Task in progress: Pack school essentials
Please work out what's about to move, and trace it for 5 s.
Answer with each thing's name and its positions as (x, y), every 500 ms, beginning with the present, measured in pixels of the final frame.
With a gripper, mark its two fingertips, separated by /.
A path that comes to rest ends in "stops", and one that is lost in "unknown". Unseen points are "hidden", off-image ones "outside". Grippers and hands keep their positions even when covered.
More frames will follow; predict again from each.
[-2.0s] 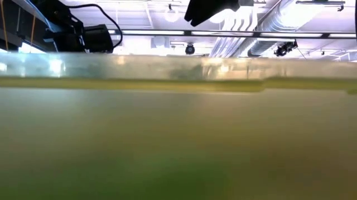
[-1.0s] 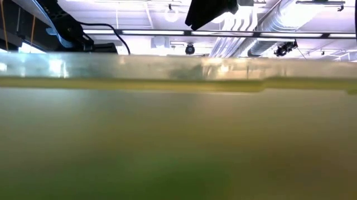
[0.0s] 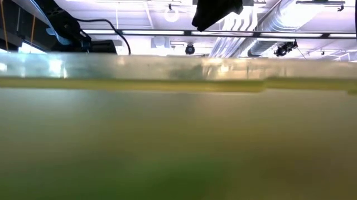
green pen with red tip: hidden hidden hidden hidden (153, 54) (165, 35) (165, 31) (168, 26) (168, 27) (173, 30) (193, 37)
robot's left gripper: (91, 119)/(91, 120) (100, 99)/(100, 99) (98, 65)/(97, 64) (101, 40)/(100, 38) (106, 63)/(105, 63) (123, 47)/(122, 48) (128, 39)/(128, 40) (130, 36)/(130, 37) (131, 34)/(130, 35) (134, 31)/(131, 37) (135, 29)/(131, 37)
robot's right gripper: (194, 26)/(199, 31) (196, 18)/(201, 23) outside outside outside/(173, 2) (173, 15)/(177, 26) (174, 16)/(179, 27) (175, 18)/(180, 27) (179, 23)/(179, 24) (184, 29)/(185, 29) (202, 38)/(202, 38)

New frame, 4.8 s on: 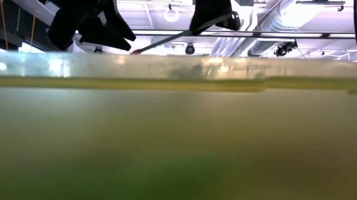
green pen with red tip: (180, 35) (212, 41) (224, 31) (226, 20) (230, 26) (237, 27) (273, 46) hidden hidden hidden hidden
robot's left gripper: (135, 30)/(130, 38) (135, 30)/(131, 37) (137, 38)/(134, 44) (140, 45)/(138, 50) (140, 45)/(138, 50) (140, 46)/(137, 51) (140, 46)/(136, 51) (137, 49)/(133, 54) (106, 60)/(98, 60) (43, 55)/(30, 42) outside
robot's right gripper: (193, 33)/(194, 34) (220, 42)/(220, 42) (251, 26)/(251, 26) (256, 8)/(256, 9) (234, 23)/(235, 25) (262, 26)/(262, 30) (256, 56)/(257, 61) (254, 50)/(259, 72) (227, 12)/(233, 24) (228, 18)/(233, 22) (224, 25)/(228, 28)

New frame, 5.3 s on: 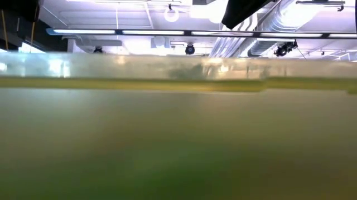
robot's left gripper: outside outside outside outside outside outside outside outside (74, 23)/(70, 16) outside (83, 58)/(70, 48)
robot's right gripper: (224, 25)/(228, 28) (224, 25)/(228, 28) (224, 25)/(227, 28) (222, 24)/(226, 27) (221, 24)/(225, 28) (220, 24)/(224, 28) (220, 24)/(224, 28) (220, 24)/(224, 28) (216, 10)/(220, 15) (215, 7)/(220, 12) (216, 7)/(221, 12)

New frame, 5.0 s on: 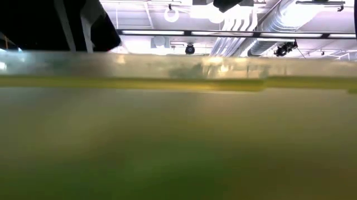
translucent plastic container: (178, 128) (178, 128) (178, 128) (178, 131) (178, 134) stops
robot's left gripper: (83, 58)/(70, 48) (107, 77)/(84, 59) (115, 77)/(88, 57) (108, 66)/(89, 54) (97, 37)/(82, 28) (54, 71)/(41, 68) (63, 65)/(55, 61) (79, 66)/(74, 61) (84, 67)/(79, 61) (87, 68)/(82, 61) (89, 66)/(84, 60)
robot's right gripper: (216, 7)/(221, 12) (225, 4)/(228, 9) (252, 10)/(255, 13) (278, 37)/(281, 37) (322, 61)/(323, 59) outside outside outside (335, 17)/(342, 20) outside outside

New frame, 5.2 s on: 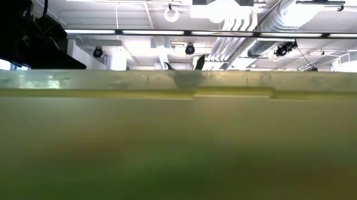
teal box with checkered face: hidden hidden hidden hidden hidden hidden hidden hidden hidden (251, 19) (267, 54)
robot's right gripper: outside outside outside outside outside outside outside outside (351, 88)/outside outside/(253, 42) (320, 78)/(260, 98)

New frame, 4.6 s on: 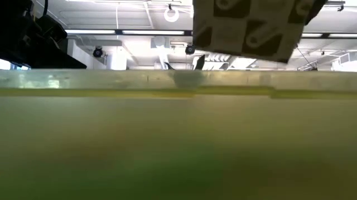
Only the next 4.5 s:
teal box with checkered face: (251, 19) (271, 62) hidden hidden hidden hidden hidden hidden hidden hidden
robot's right gripper: outside/(244, 42) (334, 79)/(264, 99) outside/(263, 102) (233, 50)/(239, 63) (216, 50)/(236, 45) (232, 65)/(250, 51) (256, 89)/(271, 72) (261, 89)/(272, 73) (263, 87)/(280, 81) (259, 102)/(276, 101)

